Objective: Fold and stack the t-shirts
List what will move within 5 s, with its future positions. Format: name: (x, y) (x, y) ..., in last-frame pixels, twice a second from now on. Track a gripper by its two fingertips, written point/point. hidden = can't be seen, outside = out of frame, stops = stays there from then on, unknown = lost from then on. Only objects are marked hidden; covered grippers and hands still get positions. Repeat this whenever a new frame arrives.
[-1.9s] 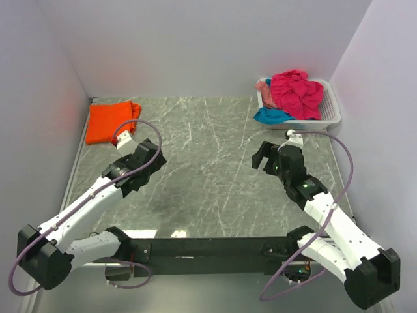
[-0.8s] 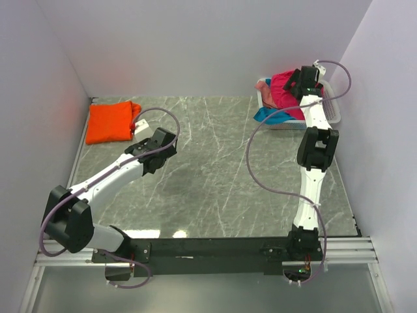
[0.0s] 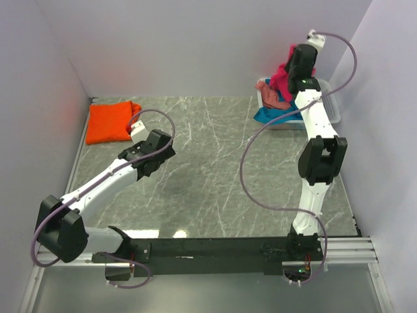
crimson t-shirt: (292, 76) (234, 68) (215, 155) (217, 164) (217, 164) (218, 164) (218, 164) (217, 164) (215, 151) (229, 153) (205, 165)
robot's left gripper: (147, 163)/(167, 151) (137, 167)/(157, 152) (133, 174)/(152, 159) (150, 187)/(169, 176) (164, 176)/(180, 167) (178, 166)/(178, 166) (173, 171)/(173, 171) (170, 167)/(170, 167) (148, 124)/(148, 124) (82, 114)/(82, 114) (113, 84)/(113, 84)
robot's right gripper: (293, 61)/(293, 61) (236, 38)/(236, 38) (235, 124)/(249, 130) (250, 159)/(267, 164) (228, 161)/(242, 163) (236, 152)/(250, 157) (237, 144)/(247, 149) (244, 143)/(244, 143) (280, 114)/(280, 114) (360, 118)/(360, 118) (298, 104)/(298, 104)

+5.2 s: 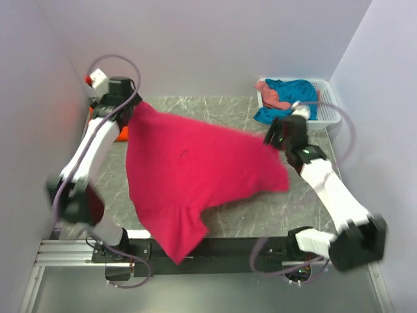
crimson t-shirt: (193, 171) (183, 138) (182, 138) (182, 138) (182, 138) (182, 138) (182, 138) (182, 138) (182, 136) (188, 134) (189, 151)
robot's left gripper: (114, 114)/(132, 99) (120, 131)/(138, 117) (130, 188)/(146, 172) (134, 204)/(148, 190) (137, 199)/(141, 194) (140, 193)/(140, 193) (139, 192)/(139, 192) (138, 191)/(138, 191) (137, 189)/(137, 189) (119, 142)/(119, 142) (67, 102)/(67, 102)
robot's right gripper: (267, 135)/(280, 139) (261, 140)/(276, 145) (255, 143)/(270, 149) (255, 146)/(270, 152) (255, 147)/(270, 154) (254, 152)/(268, 158) (245, 162)/(258, 165) (246, 163)/(254, 165) (249, 162)/(249, 162) (266, 126)/(266, 126) (313, 117)/(313, 117)

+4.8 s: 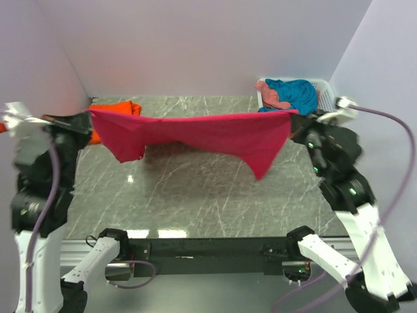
crimson t-shirt: (197, 136) (176, 173) (197, 185) (206, 193) (206, 192) (206, 192) (206, 194) (206, 197) (205, 198) (205, 199) (205, 196)
robot's left gripper: (88, 111)/(88, 111) (20, 107)/(20, 107) (110, 61)/(110, 61) (164, 116)/(164, 116) (164, 117)/(164, 117) (156, 133)/(156, 133) (150, 160)/(150, 160) (148, 179)/(148, 179) (138, 193)/(156, 178) (151, 164)/(168, 152) (149, 164)/(165, 152)
robot's right gripper: (293, 113)/(293, 113) (353, 143)/(353, 143) (318, 123)/(318, 123) (277, 151)/(277, 151) (276, 141)/(276, 141) (278, 143)/(278, 143) (281, 148)/(281, 148) (282, 158)/(282, 158) (275, 172)/(293, 181) (262, 161)/(278, 169) (259, 160)/(274, 168)

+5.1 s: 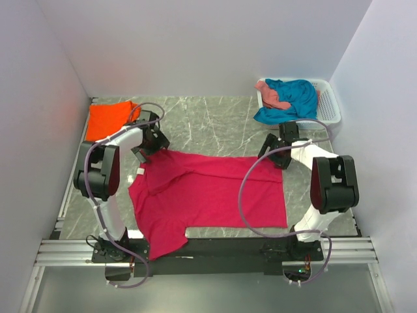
crimson t-shirt: (205, 195) (205, 177) (205, 175) (205, 174) (205, 174) (205, 174) (206, 173) (207, 172) (208, 170) (208, 166) (206, 162)
robot's left gripper: (149, 162)/(165, 150) (153, 142)/(167, 130) (147, 147)/(162, 134) (141, 209)/(160, 195) (143, 231)/(155, 221) (154, 222)/(154, 222) (156, 217)/(156, 217) (159, 210)/(159, 210) (162, 195)/(162, 195) (160, 172)/(160, 172) (158, 153)/(158, 153)
robot's right gripper: (259, 158)/(274, 166) (264, 146)/(278, 154) (270, 140)/(285, 150) (270, 156)/(287, 166) (270, 157)/(286, 167) (270, 180)/(285, 191) (263, 201)/(277, 214) (268, 204)/(274, 210) (271, 204)/(271, 204) (269, 188)/(269, 188) (270, 180)/(270, 180)

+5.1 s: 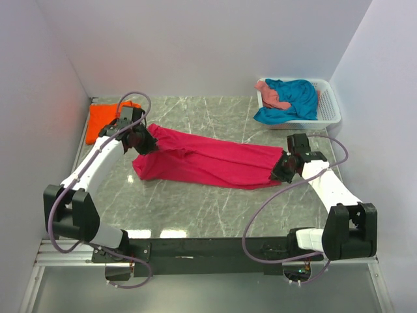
robot's left gripper: (159, 149)/(159, 149) (157, 141)/(157, 141) (159, 135)/(170, 130) (155, 138)/(173, 131) (156, 165)/(174, 156) (151, 162)/(168, 151) (150, 160)/(167, 150) (155, 147)/(171, 137) (173, 120)/(189, 112) (196, 112)/(210, 105) (189, 103)/(206, 95)
robot's right gripper: (271, 178)/(271, 178) (272, 176)/(272, 176) (272, 170)/(279, 175) (262, 161)/(277, 168) (244, 174)/(259, 179) (258, 161)/(272, 169) (262, 153)/(276, 161) (249, 157)/(263, 163) (221, 209)/(235, 209) (199, 233)/(208, 224) (223, 193)/(239, 190)

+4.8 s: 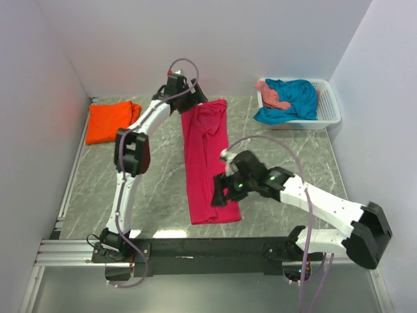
crimson t-shirt: (208, 162) (208, 162) (208, 162) (208, 162) (209, 165) (209, 165) (208, 154) (208, 148) (207, 144) stops
robot's left gripper: (192, 109)/(208, 101) (186, 156)/(206, 150) (184, 220)/(202, 214) (189, 221)/(198, 219) (193, 222)/(193, 222) (193, 223)/(193, 223) (193, 179)/(193, 179) (191, 154)/(191, 154) (189, 143)/(189, 143) (181, 145)/(197, 138) (170, 166)/(188, 158)
robot's right gripper: (212, 204)/(225, 198) (232, 203)/(248, 203) (232, 213)/(246, 214) (232, 216)/(243, 217) (237, 222)/(237, 222) (236, 222)/(236, 222) (232, 183)/(232, 183) (230, 153)/(230, 153) (227, 144)/(227, 144) (222, 139)/(230, 142) (216, 148)/(227, 152)

